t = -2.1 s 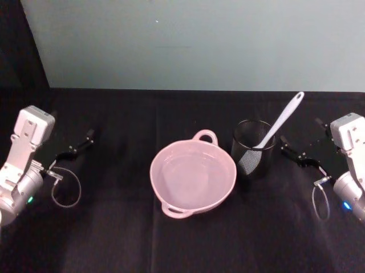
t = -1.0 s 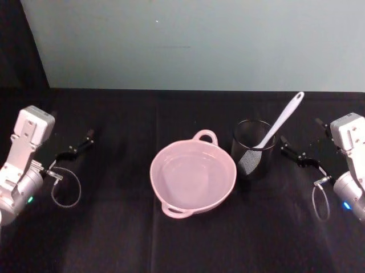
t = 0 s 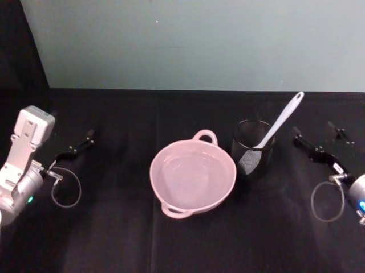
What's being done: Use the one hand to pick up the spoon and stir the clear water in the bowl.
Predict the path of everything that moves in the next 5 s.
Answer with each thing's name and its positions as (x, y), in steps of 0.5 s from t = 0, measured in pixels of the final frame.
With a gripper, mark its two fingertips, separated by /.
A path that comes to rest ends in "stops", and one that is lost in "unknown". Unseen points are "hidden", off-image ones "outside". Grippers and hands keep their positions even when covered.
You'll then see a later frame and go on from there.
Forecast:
white silicone spoon: (270, 134) (270, 134) (270, 134) (271, 133) (272, 127) (270, 104) (265, 90) (267, 85) (267, 85) (244, 87) (206, 91)
robot's right gripper: (292, 131)/(325, 126) (279, 108)/(302, 112) (281, 96)/(296, 102) (286, 96)/(291, 99) (289, 89)/(292, 90) (270, 64)/(274, 63) (264, 44)/(268, 42) (265, 40)/(269, 38) (265, 41)/(269, 39) (264, 41)/(269, 39) (203, 46)/(207, 43)

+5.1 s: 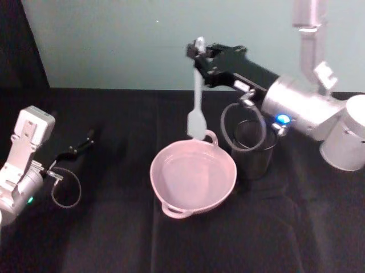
white silicone spoon: (198, 92) (190, 106) (183, 120) (183, 129) (194, 137) (179, 151) (176, 137) (205, 134) (201, 146) (178, 145) (189, 133)
robot's right gripper: (189, 50)/(193, 47) (165, 86)/(169, 83) (161, 105)/(164, 102) (171, 91)/(175, 89) (195, 98)/(198, 96) (164, 116)/(167, 113) (161, 100)/(165, 98) (200, 93)/(203, 91) (194, 109)/(198, 107) (164, 110)/(167, 108) (180, 94)/(183, 92)

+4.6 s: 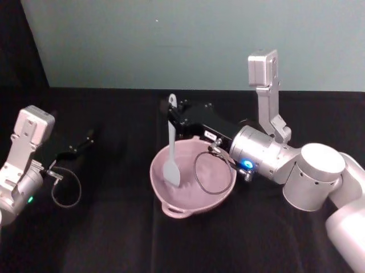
white silicone spoon: (172, 143) (195, 131) (215, 137) (187, 153) (176, 144) (196, 129) (203, 140) (176, 145) (184, 127) (197, 133) (204, 136)
robot's right gripper: (162, 106)/(166, 104) (189, 93)/(192, 91) (210, 99)/(214, 97) (174, 116)/(178, 113) (164, 104)/(168, 102) (192, 90)/(196, 88) (195, 103)/(199, 100) (158, 111)/(162, 108) (175, 88)/(179, 86) (196, 91)/(200, 89) (173, 108)/(177, 105)

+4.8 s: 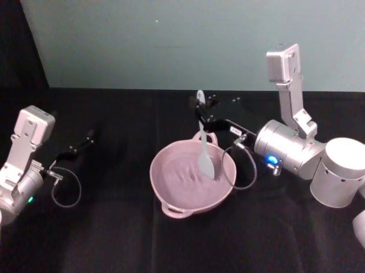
white silicone spoon: (204, 138) (205, 134) (205, 130) (203, 131) (188, 148) (172, 139) (176, 142) (180, 145) (182, 139) (184, 128) (184, 135)
robot's right gripper: (189, 103)/(193, 100) (160, 105)/(164, 102) (179, 86)/(183, 84) (201, 93)/(205, 91) (177, 109)/(181, 106) (163, 99)/(167, 96) (186, 84)/(190, 82) (187, 99)/(191, 97) (149, 108)/(153, 105) (166, 89)/(170, 87) (200, 96)/(204, 94)

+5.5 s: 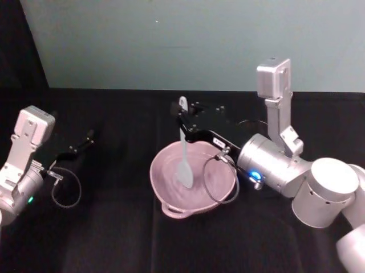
white silicone spoon: (184, 146) (192, 135) (200, 125) (208, 115) (220, 67) (239, 79) (259, 90) (265, 108) (263, 123) (260, 129) (262, 131)
robot's right gripper: (172, 107)/(176, 104) (167, 95)/(171, 93) (200, 91)/(204, 89) (201, 73)/(206, 70) (214, 20)/(219, 16) (245, 9)/(250, 6) (266, 41)/(270, 39) (273, 67)/(278, 66) (271, 83)/(274, 83) (265, 90)/(268, 90) (268, 94)/(275, 94)

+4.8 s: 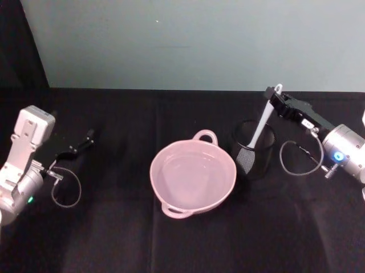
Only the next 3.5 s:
robot's right gripper: (267, 92)/(270, 92) (269, 99)/(282, 99) (270, 114)/(293, 113) (287, 122)/(319, 108) (300, 123)/(335, 106) (290, 138)/(322, 122) stops

